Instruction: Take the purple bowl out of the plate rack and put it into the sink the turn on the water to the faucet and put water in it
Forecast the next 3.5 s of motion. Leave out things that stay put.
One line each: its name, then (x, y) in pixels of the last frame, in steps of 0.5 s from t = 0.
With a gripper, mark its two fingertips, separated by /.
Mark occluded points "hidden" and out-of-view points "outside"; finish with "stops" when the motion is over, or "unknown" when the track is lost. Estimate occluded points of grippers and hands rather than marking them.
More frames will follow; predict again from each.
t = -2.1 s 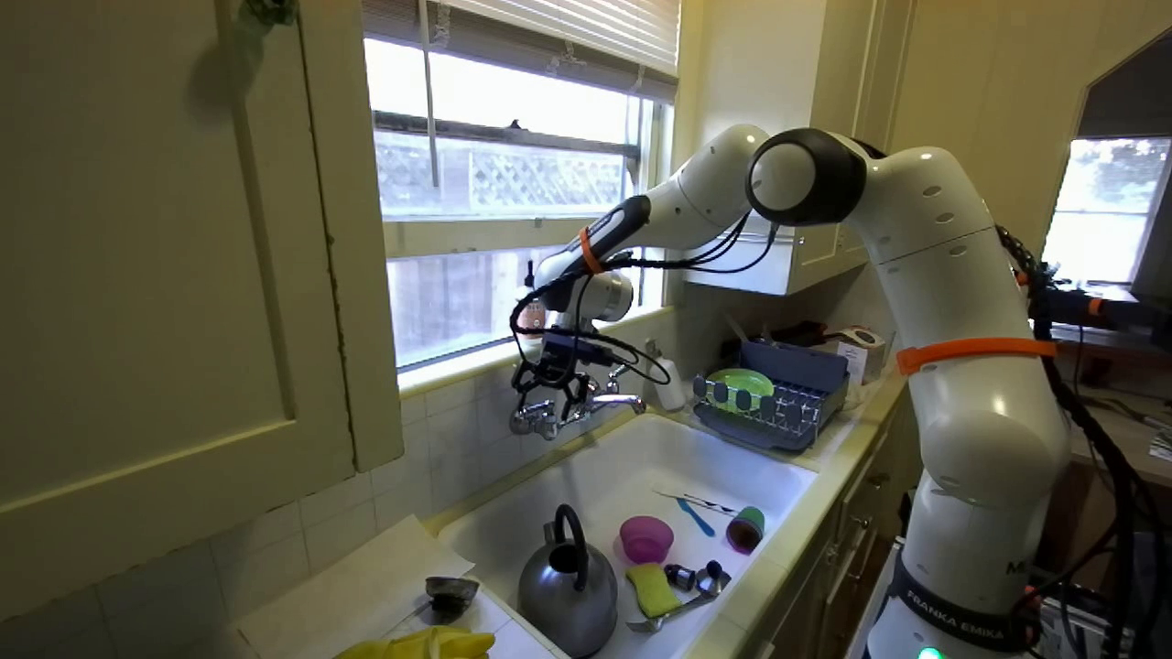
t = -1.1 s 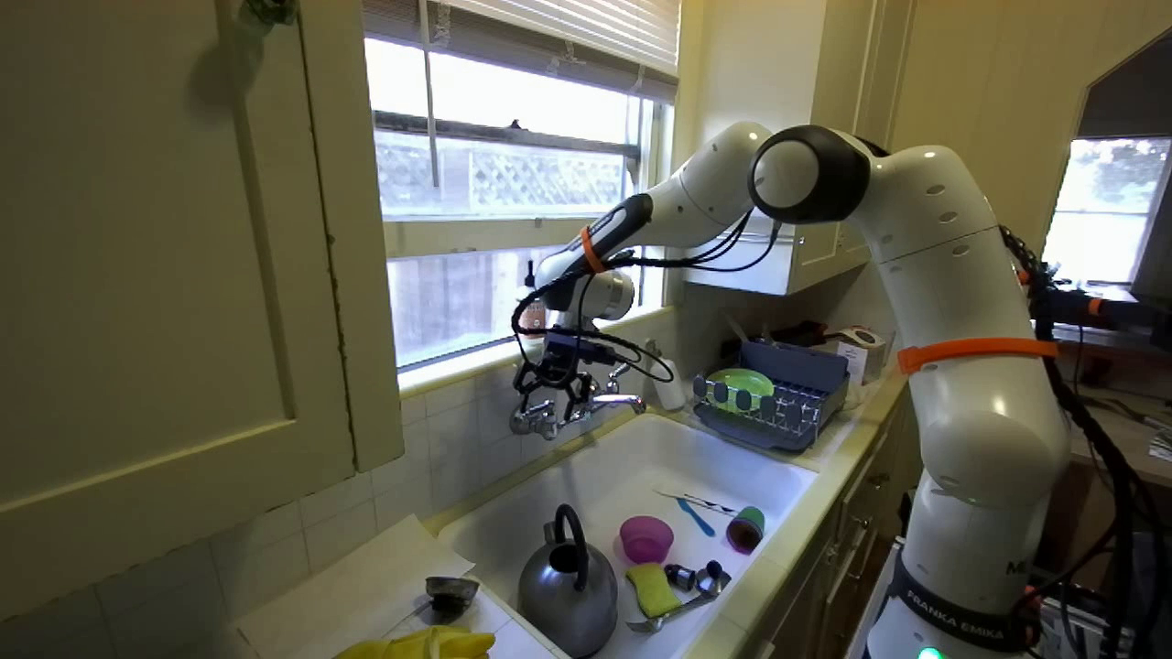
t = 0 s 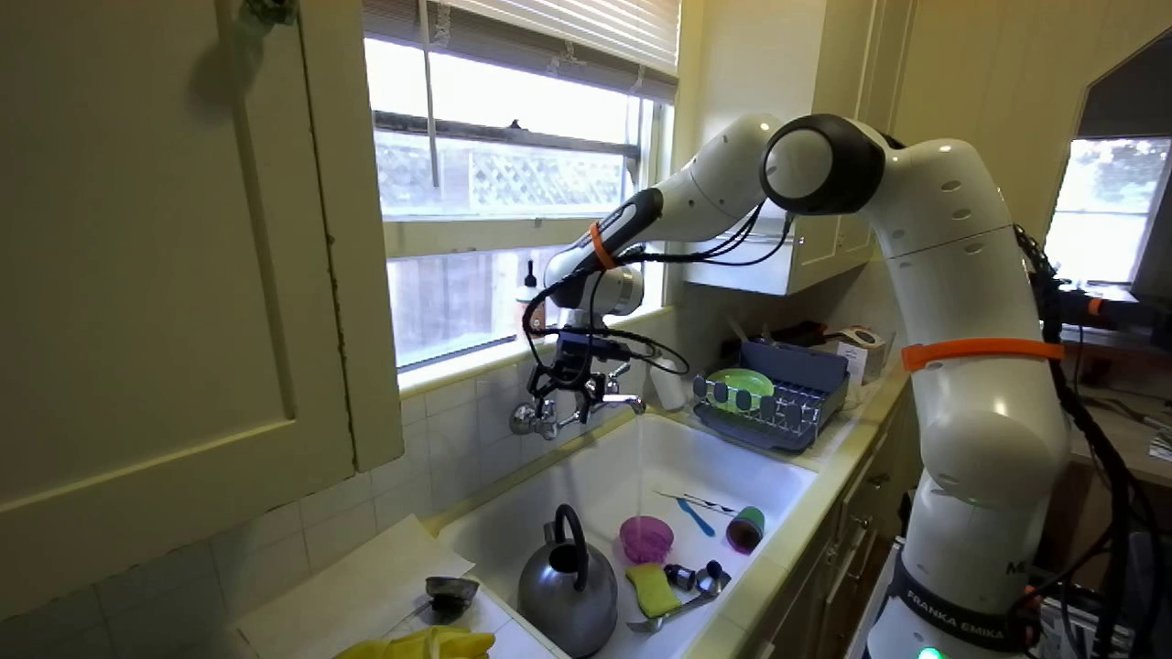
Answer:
gripper: (583, 421)/(542, 417) (580, 419)/(540, 415) (567, 420)/(527, 414) (553, 422)/(514, 415) (552, 422)/(514, 416) (565, 394)/(531, 394) (604, 358)/(576, 363) (634, 351)/(614, 357)

